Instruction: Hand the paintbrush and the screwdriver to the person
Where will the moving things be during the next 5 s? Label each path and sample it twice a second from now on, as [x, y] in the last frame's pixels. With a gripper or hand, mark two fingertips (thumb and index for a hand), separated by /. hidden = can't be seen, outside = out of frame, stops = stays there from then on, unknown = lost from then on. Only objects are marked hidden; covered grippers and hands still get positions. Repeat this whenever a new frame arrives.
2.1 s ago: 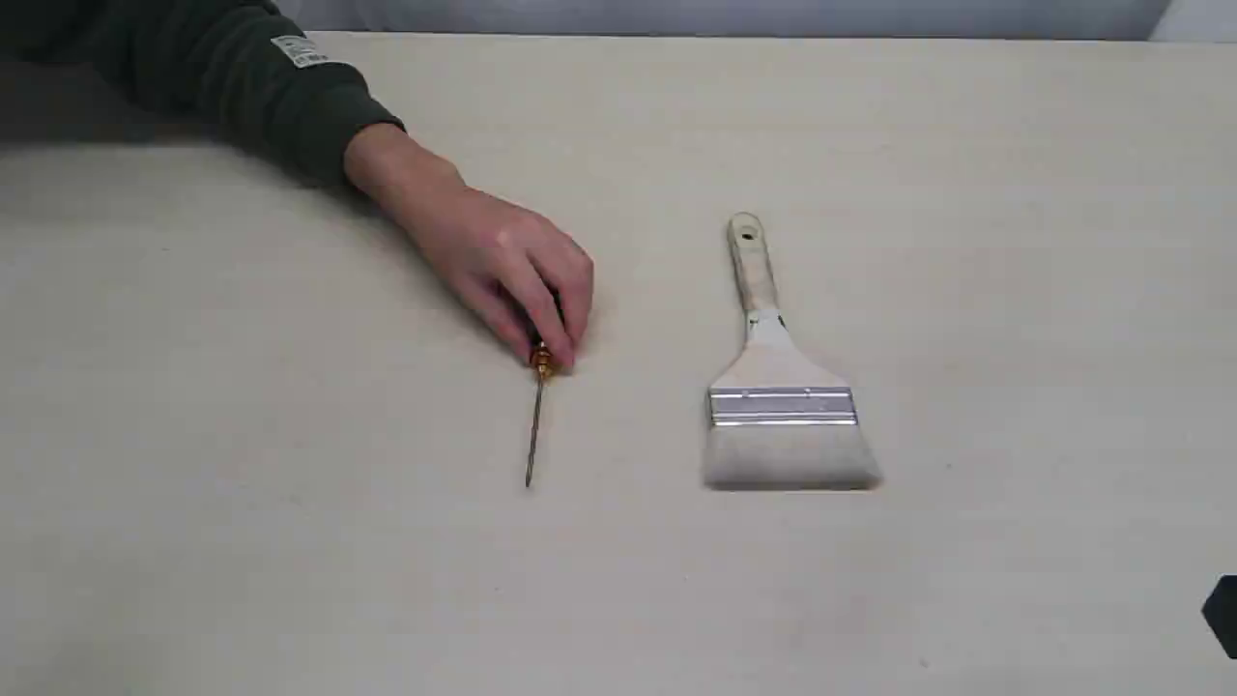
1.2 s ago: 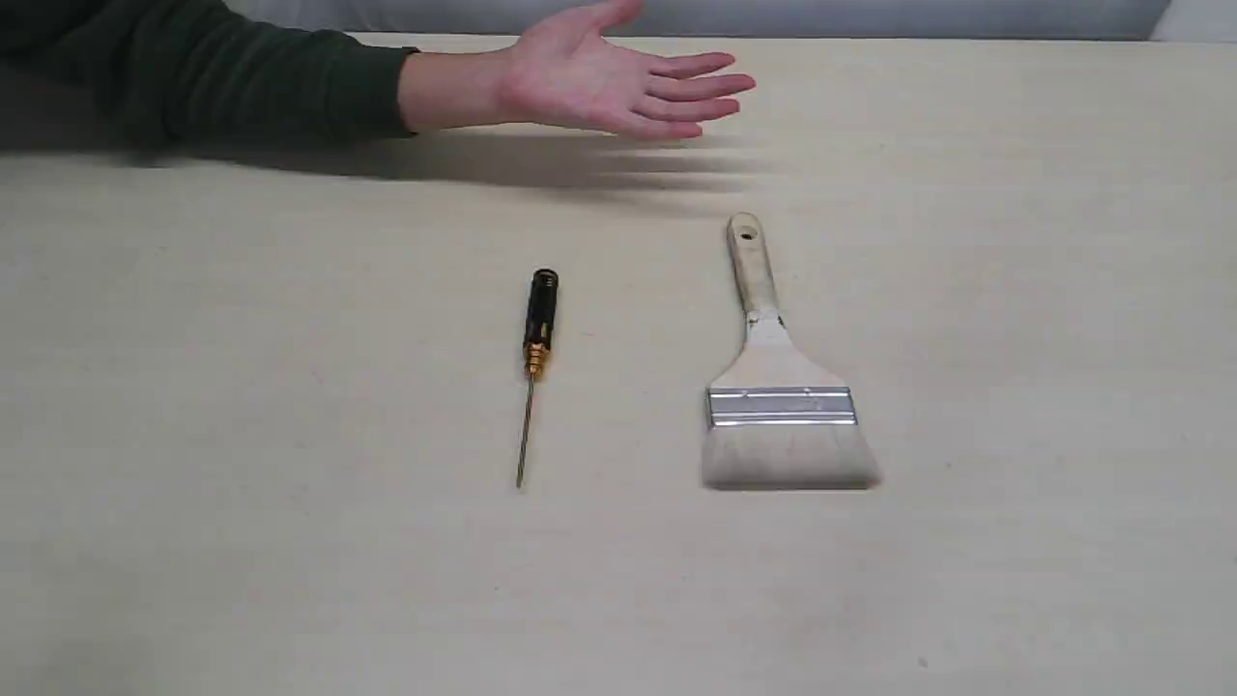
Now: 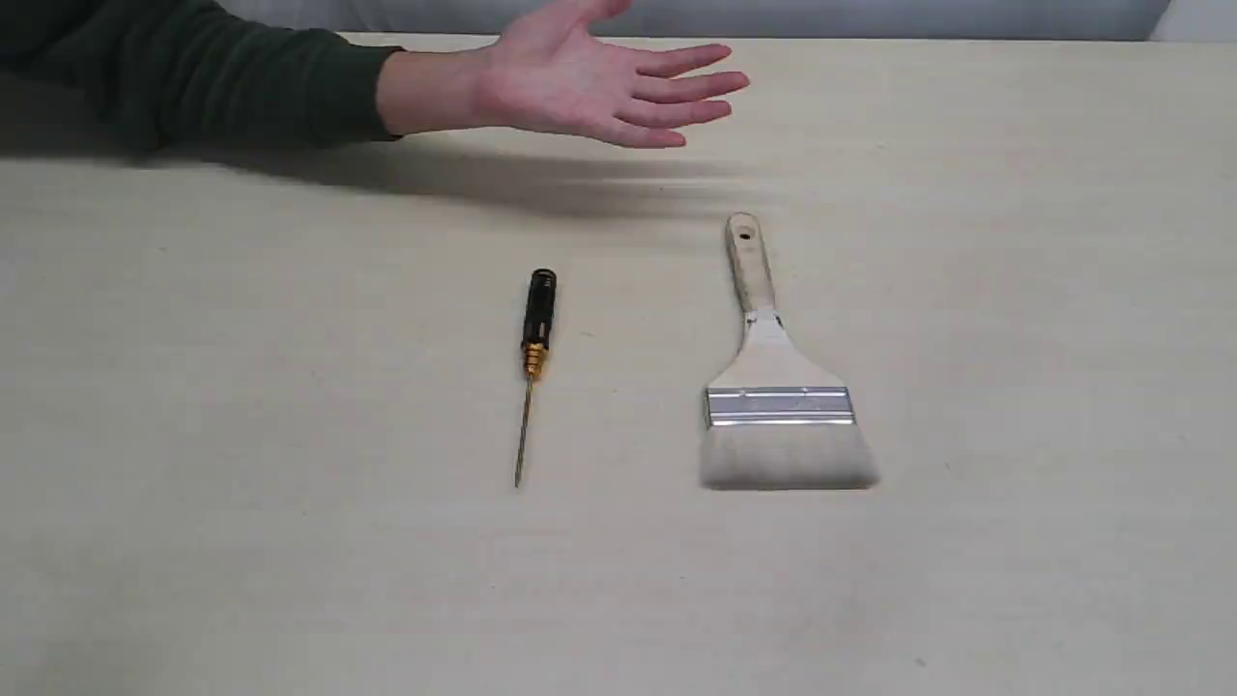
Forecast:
wide paintbrush with wooden handle: [777, 379] [777, 379] [777, 379] [777, 379] [777, 379] [777, 379] [777, 379] [781, 379] [795, 377] [830, 368] [864, 360]
human hand: [624, 2]/[727, 50] [624, 2]/[725, 54] [613, 0]/[723, 33] [607, 0]/[721, 25] [611, 0]/[723, 27] stops
robot's right gripper: outside outside [934, 35]/[958, 38] [763, 206]/[819, 205] [749, 269]/[818, 269] [730, 317]/[798, 312] [724, 324]/[796, 314] [724, 346]/[795, 337] [746, 344]/[792, 335] [769, 342]/[815, 329] [817, 300]/[867, 286]

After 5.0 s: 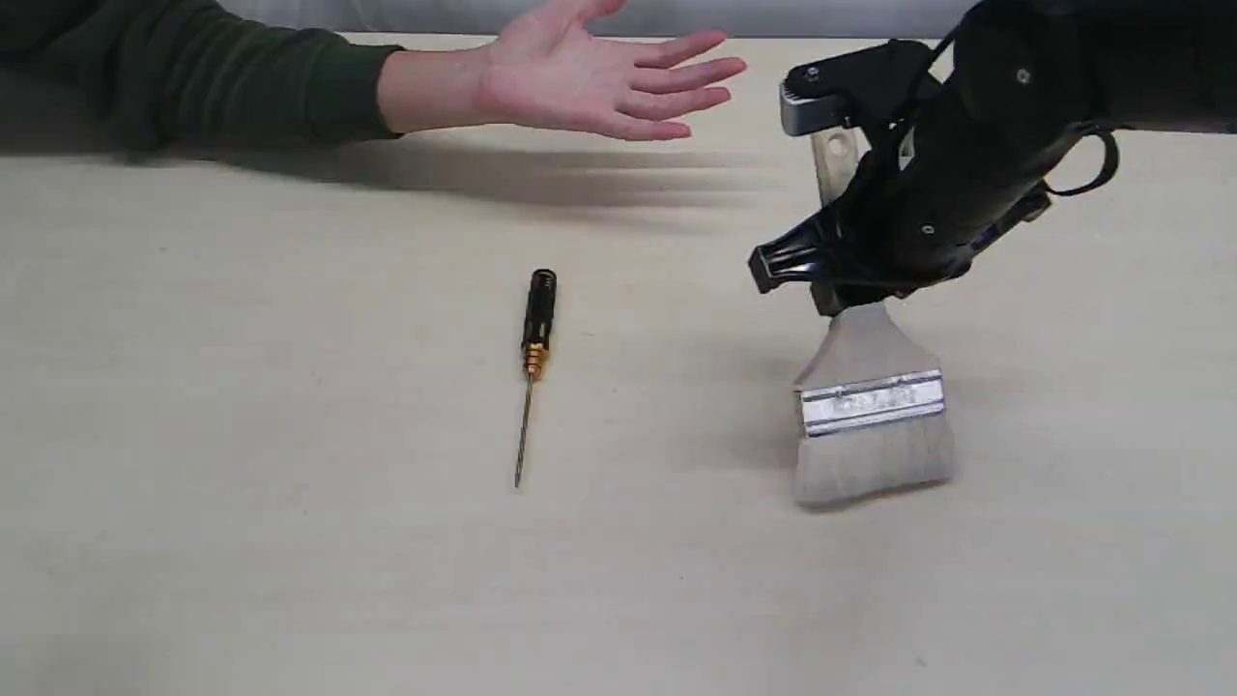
wide paintbrush with wooden handle: [864, 360] [827, 210] [744, 80] [660, 61] [642, 77] [638, 69] [621, 54] [583, 19] [268, 17] [38, 284] hidden
human hand: [620, 0]/[721, 37] [622, 1]/[721, 41] [623, 2]/[721, 43] [613, 5]/[721, 46] [593, 7]/[722, 45] [591, 1]/[722, 40] [573, 0]/[696, 29] [522, 0]/[635, 5] outside outside outside
robot's right gripper: [817, 300]/[867, 286] [800, 164]/[852, 154] outside outside [594, 27]/[637, 20] outside outside [595, 96]/[683, 78] [579, 290]/[666, 260] [533, 304]/[615, 279] [484, 322]/[562, 303]

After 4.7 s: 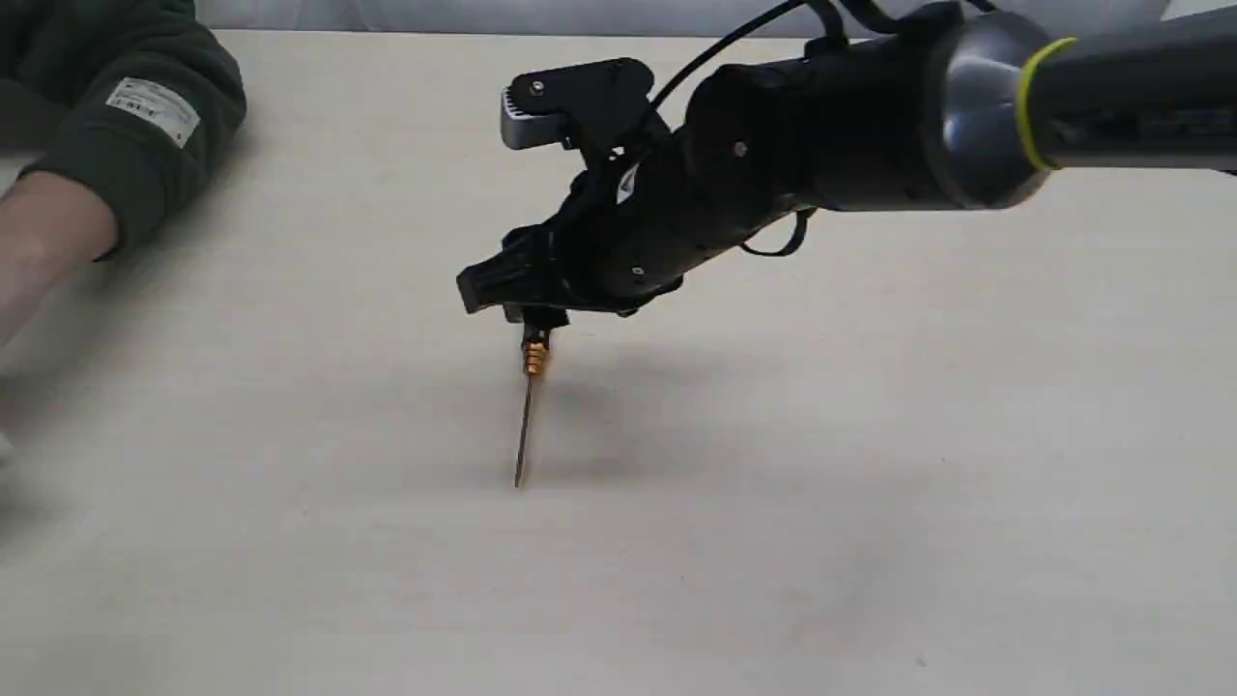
black and gold screwdriver: [535, 363] [535, 363] [535, 363] [535, 363] [550, 361] [587, 364] [575, 333] [578, 176] [599, 84] [620, 73] [626, 82]
human hand: outside outside [590, 0]/[686, 0] [613, 1]/[701, 28] [626, 8]/[714, 60] [624, 14]/[715, 73] [624, 17]/[715, 75] [626, 19]/[714, 77] [627, 18]/[712, 76] [618, 15]/[709, 66] [620, 15]/[707, 67]
robot's right gripper: [508, 309]/[588, 287] [483, 318]/[557, 302] [507, 327]/[581, 310] [498, 333]/[570, 320] [498, 335]/[557, 323] [553, 336]/[581, 327] [510, 306]/[541, 294] [502, 126]/[538, 114] outside [581, 37]/[610, 24] [582, 48]/[645, 22]

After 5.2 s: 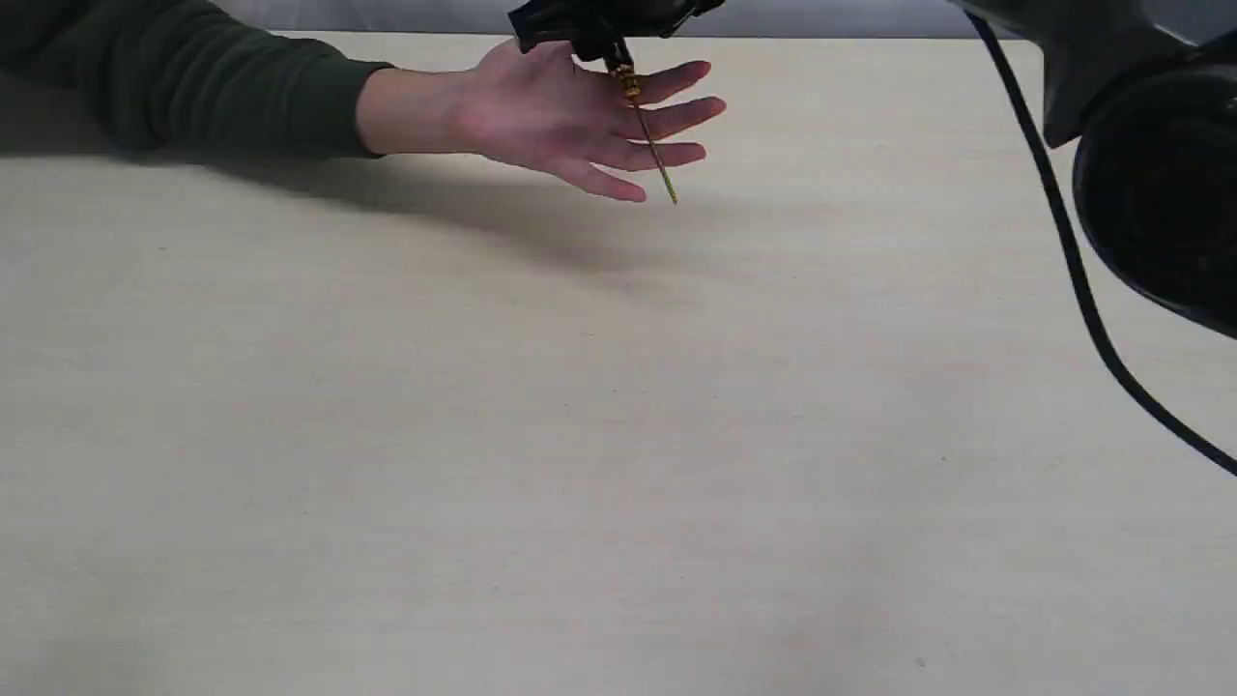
black and gold screwdriver: [628, 85] [626, 81] [570, 62] hidden hidden hidden hidden hidden hidden hidden hidden
human hand: [620, 15]/[705, 68] [626, 15]/[663, 50] [564, 0]/[586, 4] outside outside outside outside outside outside outside outside
robot's right gripper: [584, 43]/[659, 12] outside outside [863, 123]/[912, 113] [994, 258]/[1038, 238] [1153, 366]/[1191, 314] [1235, 406]/outside [1144, 417]/[1174, 398] [1142, 423]/[1167, 410] [1142, 445]/[1174, 432] outside

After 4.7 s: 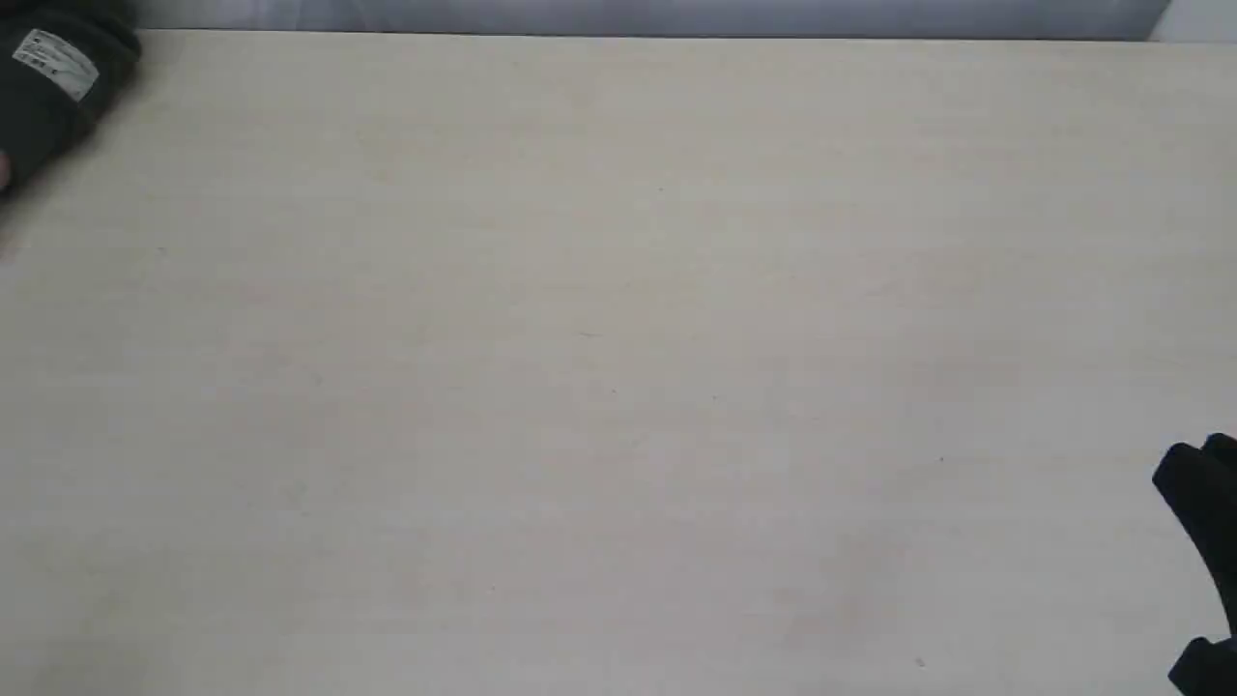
robot's right gripper: [1172, 465]/[1208, 456] outside outside outside outside outside outside outside outside outside outside

